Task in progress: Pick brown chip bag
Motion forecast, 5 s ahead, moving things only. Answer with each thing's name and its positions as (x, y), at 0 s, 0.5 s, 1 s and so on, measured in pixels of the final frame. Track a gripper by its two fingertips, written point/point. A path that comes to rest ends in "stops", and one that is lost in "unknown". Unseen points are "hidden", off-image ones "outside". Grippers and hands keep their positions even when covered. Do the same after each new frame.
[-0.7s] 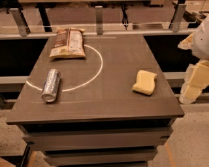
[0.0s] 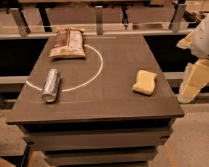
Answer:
robot gripper with yellow fingers: (182, 100)/(178, 45) (167, 95)/(170, 43) (153, 90)/(161, 40) (139, 83)/(152, 37) (120, 74)/(140, 33) (110, 71)/(130, 33) (100, 68)/(119, 33) (91, 66)/(110, 34) (83, 65)/(103, 34) (73, 62)/(95, 34) (62, 58)/(83, 33)

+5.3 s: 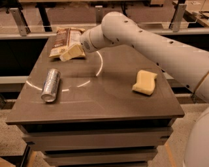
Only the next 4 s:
brown chip bag: (68, 43) (68, 43) (68, 43) (68, 43) (67, 43) (68, 43) (69, 40) (68, 33) (62, 20)
robot gripper with yellow fingers: (62, 58)/(83, 33) (59, 58)/(79, 34) (57, 58)/(76, 35) (58, 57)/(74, 37) (60, 56)/(72, 38) (61, 53)/(70, 40) (63, 48)/(68, 40) (62, 40)/(66, 34) (57, 28)/(61, 22)

